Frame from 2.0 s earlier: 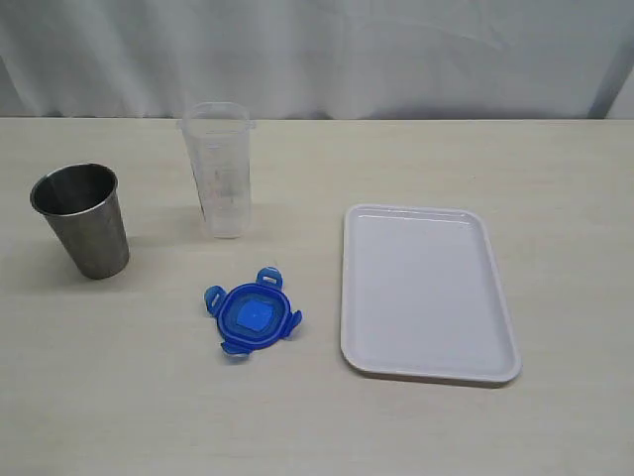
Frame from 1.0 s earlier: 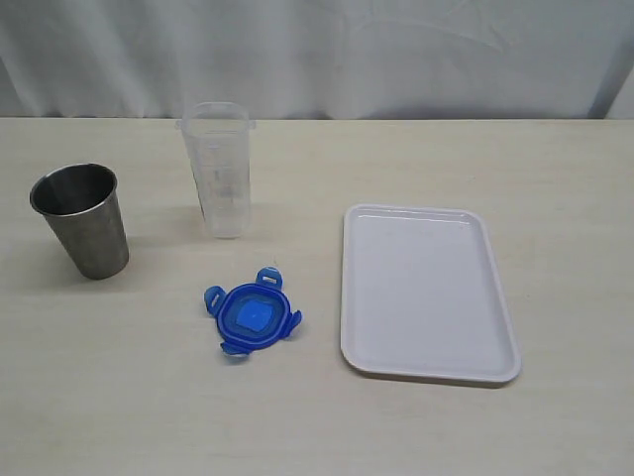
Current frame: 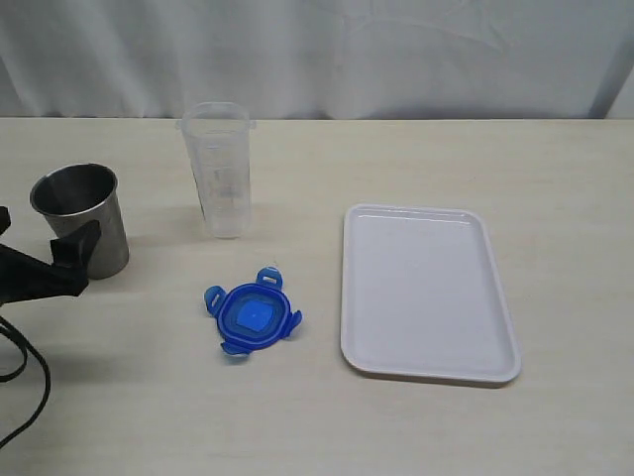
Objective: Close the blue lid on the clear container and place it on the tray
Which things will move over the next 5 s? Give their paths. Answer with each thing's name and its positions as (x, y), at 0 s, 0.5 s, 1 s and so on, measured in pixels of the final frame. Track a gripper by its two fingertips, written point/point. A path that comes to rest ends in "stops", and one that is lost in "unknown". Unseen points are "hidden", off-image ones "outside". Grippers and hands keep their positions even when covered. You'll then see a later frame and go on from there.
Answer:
stainless steel cup: (84, 219) (84, 219) (84, 219) (85, 217) (87, 216) (89, 211) (90, 201) (90, 184) (88, 158) (87, 132) (89, 107)
robot's left gripper: (6, 214)/(97, 227) (45, 222)/(126, 237) (62, 219)/(137, 232) (67, 205)/(141, 218) (70, 200)/(144, 214) (79, 201)/(138, 213) (83, 201)/(141, 213) (75, 164)/(136, 177) (58, 118)/(125, 140) (66, 94)/(133, 132) (67, 89)/(132, 134)

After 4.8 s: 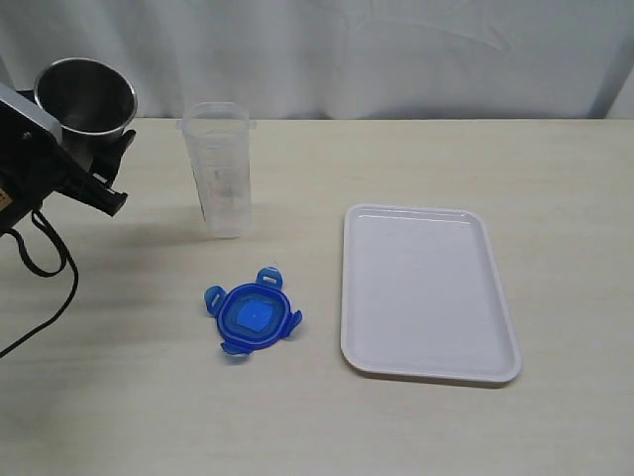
stainless steel cup: (86, 117) (93, 93) (100, 69) (109, 56) (120, 62) (132, 69) (139, 76) (143, 79) (153, 78) (148, 84) (147, 85)
robot's left gripper: (66, 89)/(132, 133) (64, 78)/(131, 120) (87, 51)/(148, 86) (104, 23)/(161, 70) (119, 32)/(169, 86) (133, 43)/(178, 101) (137, 46)/(177, 108) (135, 46)/(174, 109) (147, 48)/(186, 108) (146, 52)/(177, 116) (147, 51)/(176, 117)

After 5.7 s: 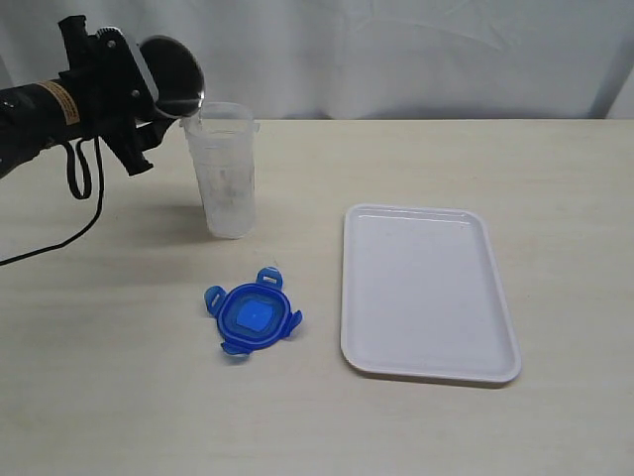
stainless steel cup: (147, 84) (139, 79) (103, 71) (97, 79) (112, 114) (114, 123) (118, 125) (130, 128) (140, 130) stops
robot's left gripper: (146, 50)/(175, 115) (138, 55)/(182, 110) (83, 50)/(143, 78) (82, 72)/(136, 81) (98, 100)/(148, 107) (99, 111)/(147, 117) (110, 113)/(157, 123) (117, 115)/(163, 124) (133, 118)/(176, 135) (126, 117)/(170, 125) (129, 115)/(177, 124)

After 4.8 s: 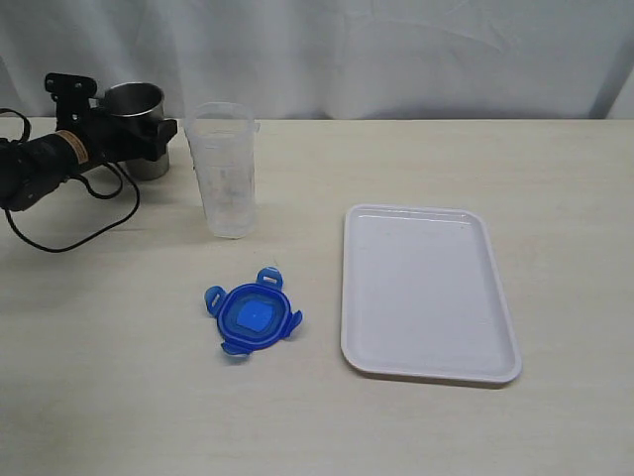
stainless steel cup: (139, 130) (139, 130) (139, 130) (139, 130) (137, 130) (125, 129) (113, 128) stops
robot's left gripper: (129, 115)/(176, 124) (129, 115)/(177, 124) (128, 114)/(181, 123) (132, 117)/(185, 128) (133, 117)/(185, 130) (80, 129)/(136, 135) (96, 130)/(146, 143) (93, 136)/(141, 149) (68, 161)/(117, 170) (45, 121)/(101, 140) outside/(64, 56)

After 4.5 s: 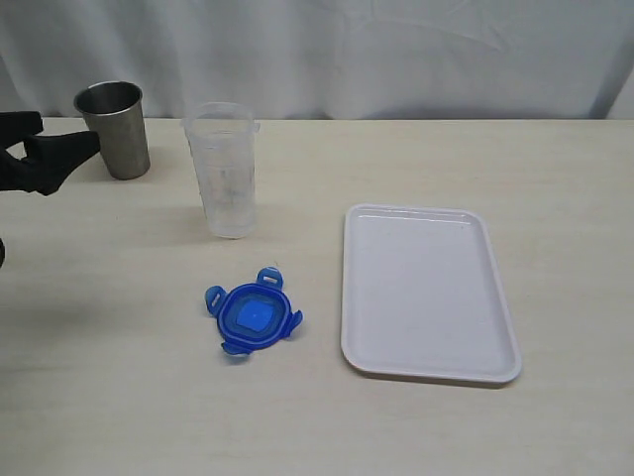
blue lid with clip tabs: (254, 313) (254, 313) (254, 313) (254, 313) (254, 313) (254, 313) (254, 313) (254, 313) (254, 313) (250, 309) (242, 299)
robot's left gripper: (45, 121)/(101, 140) outside/(64, 56) outside/(48, 25) outside outside outside (144, 263)/(177, 260) (187, 294)/(218, 298) (202, 299)/(232, 302) (207, 300)/(232, 303) (208, 313)/(214, 314)

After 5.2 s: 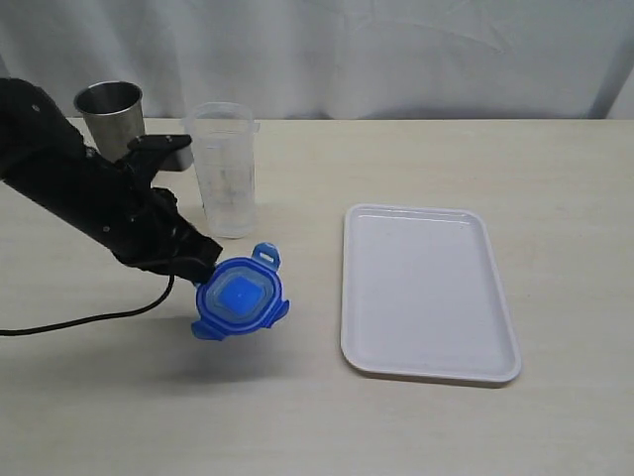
blue lid with clip tabs: (239, 295) (216, 191) (187, 251) (158, 336) (164, 351) (175, 353) (175, 353) (171, 347) (163, 335) (154, 323) (136, 287)
robot's left gripper: (206, 274)/(212, 276) (182, 173)/(189, 175) (124, 272)/(132, 274) (114, 334)/(121, 336) (100, 336)/(137, 340) (122, 329)/(151, 335) (121, 325)/(149, 332) (121, 323)/(149, 330) (126, 325)/(137, 327) (127, 292)/(130, 293) (121, 258)/(125, 260)

